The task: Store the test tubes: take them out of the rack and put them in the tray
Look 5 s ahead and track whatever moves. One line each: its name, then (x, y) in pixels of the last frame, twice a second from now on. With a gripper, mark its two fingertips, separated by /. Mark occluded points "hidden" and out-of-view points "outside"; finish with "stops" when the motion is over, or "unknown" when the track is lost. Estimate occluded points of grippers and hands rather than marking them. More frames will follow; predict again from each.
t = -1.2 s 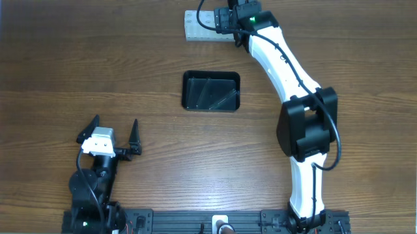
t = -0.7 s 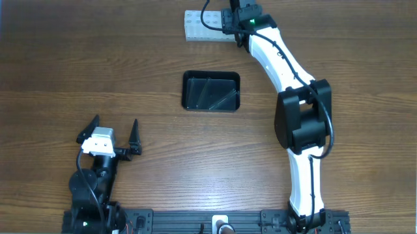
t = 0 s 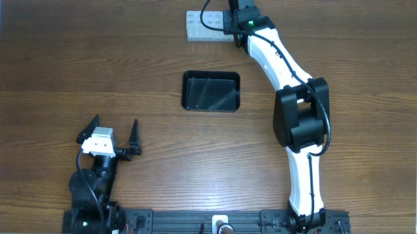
clear test tube: hidden hidden hidden hidden (225, 78) (222, 85) (219, 90) (220, 95) (222, 97) stops
robot's right gripper: (236, 16)/(242, 15) (237, 15)/(239, 14) (239, 2)/(241, 1) outside (225, 63)/(226, 63) (221, 74)/(223, 74) (222, 76)/(224, 77) (222, 83)/(225, 83) (220, 83)/(227, 85) (218, 72)/(231, 73) (283, 33)/(317, 32)

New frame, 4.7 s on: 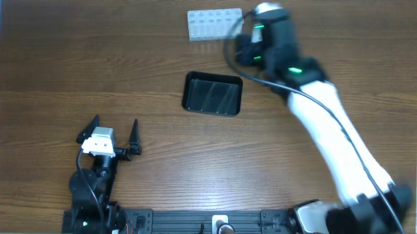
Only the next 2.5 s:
robot's right gripper: (234, 43)/(256, 43) (296, 59)/(339, 59) (297, 105)/(335, 108) (294, 117)/(331, 122) stops

